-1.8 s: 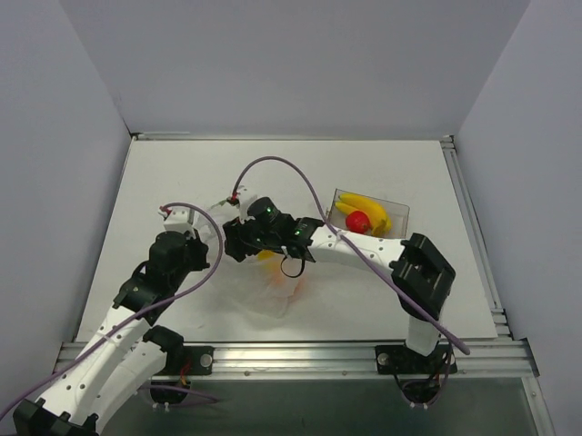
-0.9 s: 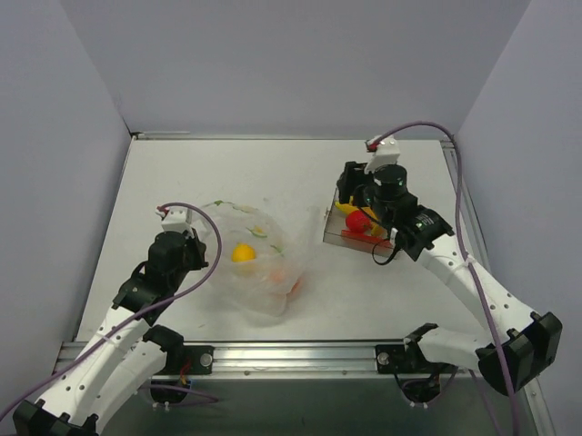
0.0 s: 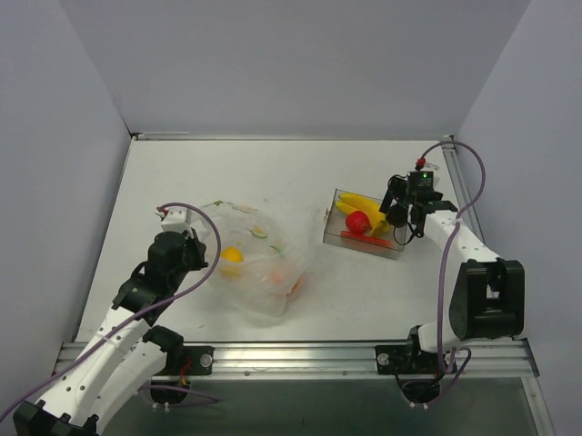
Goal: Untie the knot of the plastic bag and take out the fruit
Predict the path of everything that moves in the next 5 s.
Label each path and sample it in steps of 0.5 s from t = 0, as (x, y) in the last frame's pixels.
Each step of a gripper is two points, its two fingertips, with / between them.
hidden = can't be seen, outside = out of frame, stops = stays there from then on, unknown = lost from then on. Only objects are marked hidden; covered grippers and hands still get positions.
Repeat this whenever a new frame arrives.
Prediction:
yellow lemon: (232, 260) (245, 258) (232, 260) (240, 258) (239, 259) (238, 260) (242, 263) (245, 260) (248, 262) (250, 260) (251, 245)
robot's left gripper: (203, 245)/(203, 245) (203, 245)/(203, 245) (204, 246)/(204, 246) (207, 252)/(207, 252) (206, 257)/(206, 257) stops
robot's right gripper: (387, 208)/(413, 217) (377, 198)/(406, 206) (274, 214)/(304, 200) (237, 254)/(260, 233) (226, 261)/(244, 245) (226, 264)/(246, 246) (229, 274)/(248, 258) (228, 269)/(249, 250) (237, 274)/(259, 256) (242, 272)/(257, 259) (233, 250)/(249, 235)

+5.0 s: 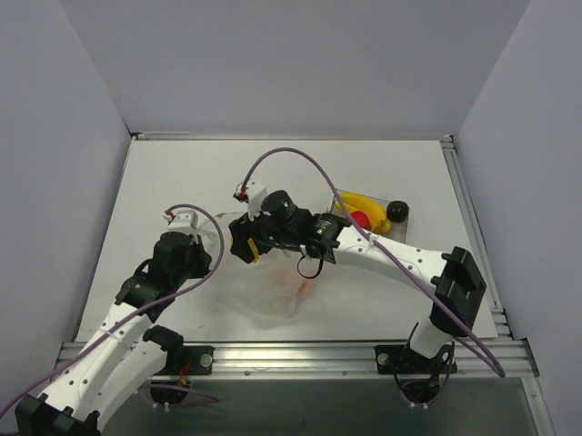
yellow lemon: (251, 244) (293, 202) (345, 211) (341, 218) hidden (341, 218) (340, 219) (340, 219) (340, 219) hidden hidden
orange fruit: (295, 282) (289, 279) (288, 279) (288, 279) (288, 279) (288, 281) (284, 282) (263, 272) (234, 265) stops
robot's right gripper: (233, 250)/(249, 235) (263, 207)/(282, 195) (338, 209)/(359, 210) (329, 211)/(358, 214) (285, 206)/(314, 198) (279, 259)/(311, 255) (284, 276)/(296, 276) (257, 243)/(257, 243) (285, 252)/(292, 249) (259, 226)/(284, 214) (229, 242)/(247, 233)

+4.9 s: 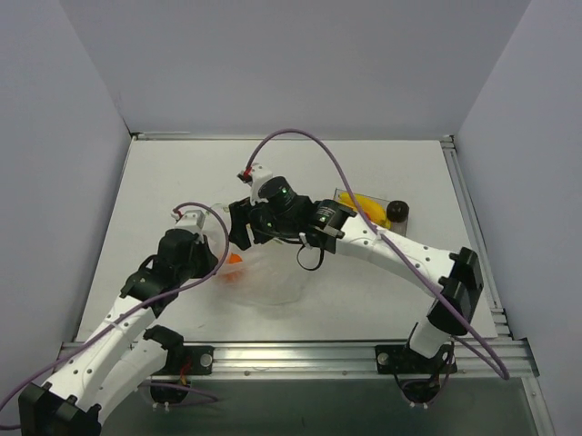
translucent plastic bag: (257, 257) (256, 257) (256, 259) (257, 261) (264, 258) (268, 256) (266, 259) (266, 261) (266, 262) (264, 261) (265, 271)
orange fruit: (232, 266) (234, 266) (235, 265) (242, 261) (256, 247) (256, 247) (249, 251) (257, 256) (265, 254) (260, 255) (262, 260)
robot's left gripper: (216, 260)/(216, 260) (213, 256)/(213, 256) (214, 258)/(214, 258) (214, 259)/(214, 259) (214, 254)/(214, 254) (205, 252)/(233, 253) (212, 248)/(236, 244) (215, 242)/(215, 242) (191, 240)/(191, 240) (186, 235)/(217, 231) (213, 262)/(239, 255)
robot's right gripper: (231, 238)/(249, 228) (232, 249)/(250, 242) (219, 264)/(242, 254) (225, 269)/(244, 260) (241, 254)/(260, 245) (242, 255)/(260, 244) (235, 265)/(251, 251) (239, 267)/(254, 253) (255, 261)/(271, 249) (251, 260)/(267, 247) (250, 269)/(266, 254)

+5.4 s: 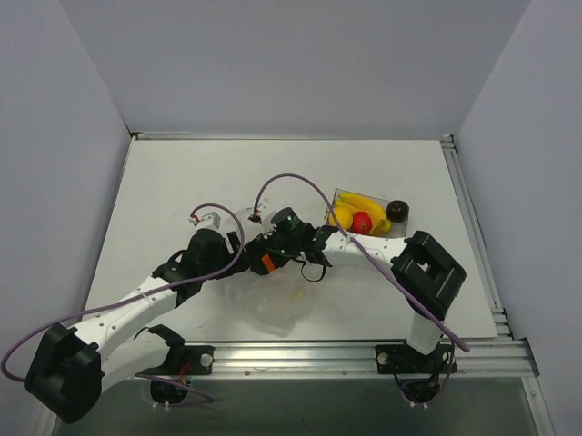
translucent plastic bag: (266, 274) (265, 274) (262, 272) (257, 266) (249, 258) (245, 257) (245, 260) (243, 261) (241, 261) stops
orange fruit: (264, 261) (265, 264) (262, 266) (259, 256) (264, 236) (336, 209) (365, 203) (367, 208) (370, 207) stops
robot's left gripper: (229, 265)/(251, 259) (235, 257)/(235, 257) (232, 253)/(232, 253) (225, 242)/(225, 242) (210, 235)/(210, 235) (203, 238)/(203, 238) (205, 238)/(205, 238) (204, 238)/(204, 238) (192, 239)/(211, 236) (161, 225)/(195, 218) (102, 250)/(138, 239)
robot's right gripper: (251, 273)/(270, 255) (255, 277)/(275, 259) (261, 278)/(273, 263) (261, 265)/(270, 256) (262, 249)/(271, 239) (340, 209)/(353, 206) (364, 212)/(377, 213) (351, 211)/(375, 213) (364, 206)/(396, 209) (418, 218)/(456, 224) (447, 261)/(485, 271)

